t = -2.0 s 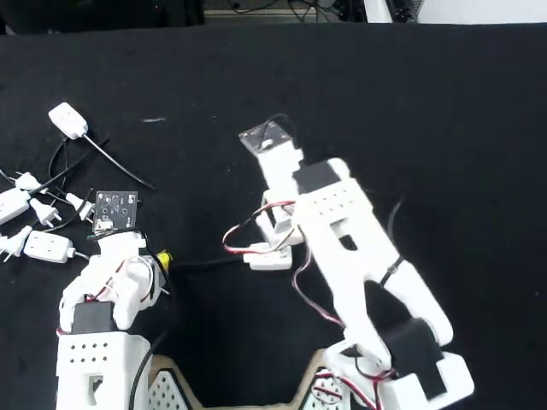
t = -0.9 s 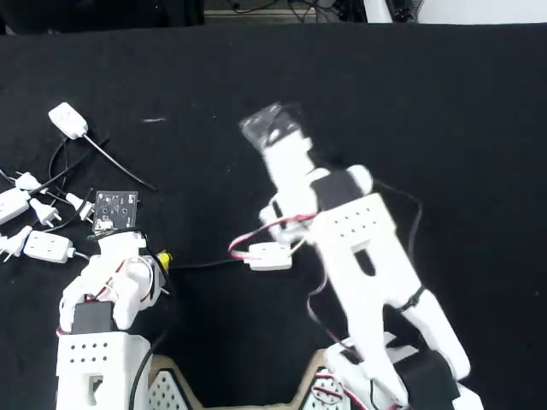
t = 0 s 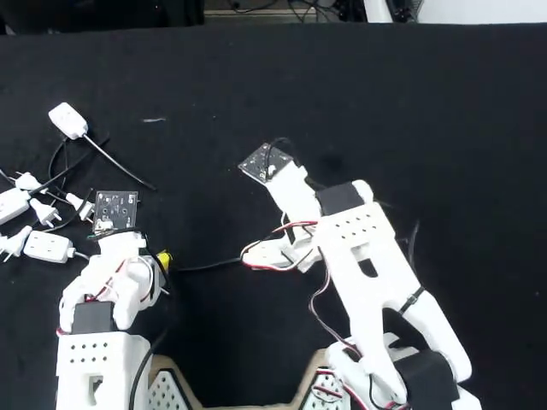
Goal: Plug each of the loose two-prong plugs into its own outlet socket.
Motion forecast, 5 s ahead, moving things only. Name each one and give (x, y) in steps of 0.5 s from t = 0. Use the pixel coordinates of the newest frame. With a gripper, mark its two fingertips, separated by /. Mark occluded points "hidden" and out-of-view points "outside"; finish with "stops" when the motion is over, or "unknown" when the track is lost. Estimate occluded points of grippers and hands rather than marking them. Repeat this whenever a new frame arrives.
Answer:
right gripper: (289, 248)/(300, 235) (288, 240)/(299, 227) (283, 232)/(294, 219) (277, 242)/(288, 229) (275, 242)/(286, 229) (276, 239)/(287, 226) (275, 242)/(286, 229) (268, 241)/(279, 228) (270, 245)/(281, 232) (274, 244)/(285, 231) (274, 243)/(285, 231)

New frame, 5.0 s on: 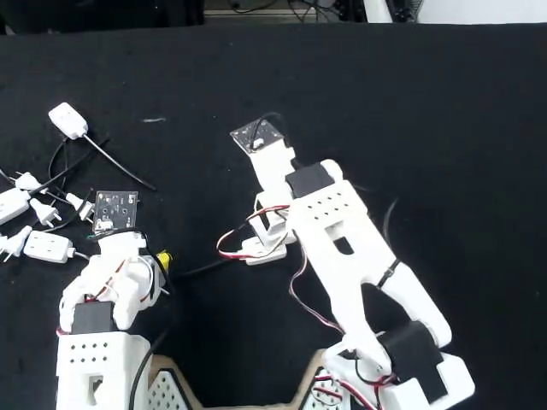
right gripper: (274, 243)/(285, 231) (264, 244)/(275, 231) (260, 247)/(271, 234) (263, 248)/(274, 235) (269, 244)/(280, 231) (266, 244)/(277, 232) (269, 243)/(281, 230) (277, 241)/(289, 228) (278, 243)/(290, 230) (277, 232)/(289, 219) (278, 238)/(290, 226)

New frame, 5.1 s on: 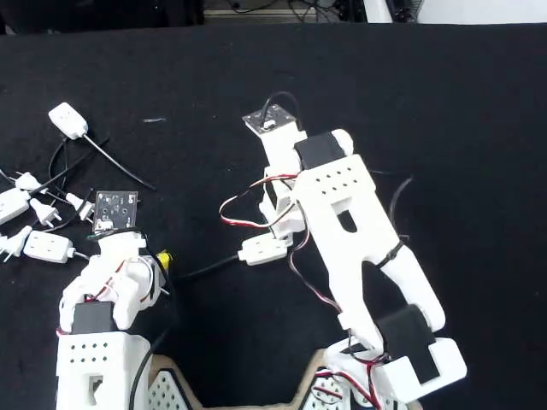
white two-prong plug with black cord: (285, 237) (282, 238) (281, 237) (280, 237) (280, 237) (280, 237) (280, 237) (279, 236) (274, 236) (270, 235) (265, 239)
right gripper: (279, 241)/(291, 229) (276, 240)/(289, 230) (275, 239)/(288, 229) (274, 238)/(287, 228) (274, 239)/(287, 228) (274, 237)/(287, 227) (274, 238)/(287, 228) (273, 238)/(285, 228) (268, 238)/(281, 228) (263, 237)/(276, 227) (258, 241)/(270, 231)

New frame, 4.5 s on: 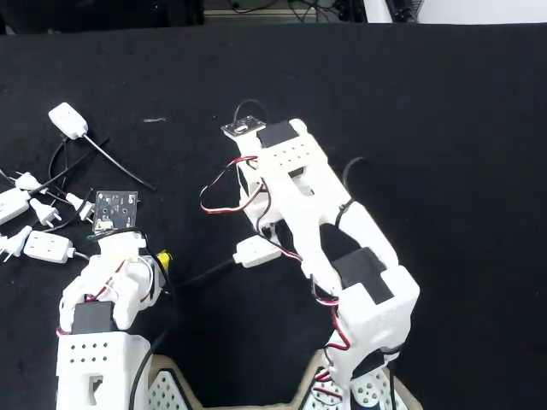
white outlet socket with black cord: (257, 249) (252, 252) (247, 255) (244, 257) hidden hidden hidden hidden (461, 160) (472, 164) (483, 168)
white two-prong plug with black cord: (270, 235) (265, 239) (260, 243) (256, 245) hidden hidden hidden hidden hidden hidden hidden
left gripper: (168, 255)/(161, 257) (168, 255)/(161, 257) (168, 255)/(161, 257) (162, 254)/(154, 255) (144, 249)/(136, 251) (127, 245)/(119, 246) stops
right gripper: (263, 237)/(276, 227) (258, 241)/(270, 231) (252, 245)/(264, 234) (247, 250)/(258, 239) (241, 257)/(251, 244) (236, 263)/(245, 250) (288, 244)/(298, 231) (366, 214)/(378, 203) (468, 173)/(482, 166) (478, 176)/(493, 169) (488, 179)/(503, 172)

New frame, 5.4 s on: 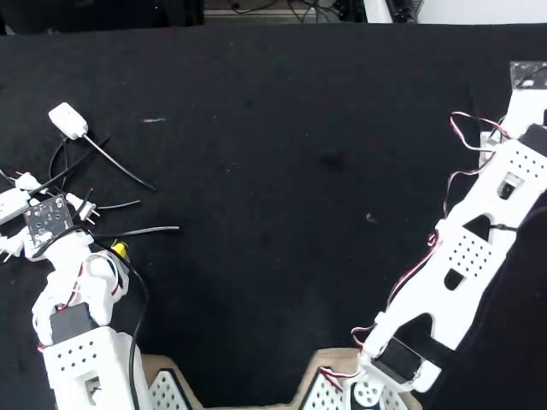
left gripper: (124, 244)/(115, 245) (124, 244)/(115, 245) (124, 244)/(115, 245) (124, 244)/(115, 245) (124, 244)/(115, 245) (124, 244)/(115, 245) (124, 244)/(115, 245) (124, 244)/(115, 245) (125, 244)/(117, 245) (123, 239)/(114, 240) (111, 227)/(102, 228)
right gripper: (496, 181)/(511, 174) (471, 176)/(494, 170) (446, 171)/(477, 166) (448, 174)/(483, 168) (469, 182)/(505, 176) (464, 155)/(500, 150) (458, 129)/(496, 125) (368, 169)/(403, 154) (299, 220)/(332, 199) (284, 236)/(315, 216) (283, 231)/(314, 212)

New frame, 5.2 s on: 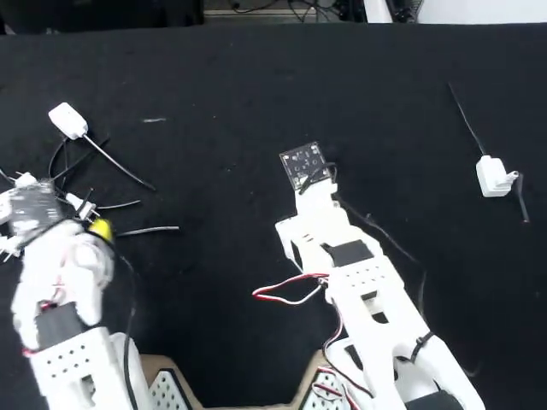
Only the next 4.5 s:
white outlet socket with black cord: hidden (49, 243) (49, 243) (51, 245) (79, 247) (113, 249) (148, 251) (156, 251) stops
left gripper: (106, 222)/(97, 224) (73, 236)/(50, 248) (65, 214)/(39, 234) (65, 225)/(44, 243) (95, 228)/(73, 241) (133, 227)/(107, 233) (170, 226)/(141, 225) (166, 220)/(131, 217) (166, 234)/(122, 232) (183, 231)/(134, 238)
right gripper: (282, 229)/(313, 210) (282, 232)/(314, 214) (282, 233)/(314, 214) (282, 233)/(314, 214) (282, 233)/(314, 214) (283, 232)/(315, 213) (284, 232)/(315, 213) (289, 227)/(321, 209) stops

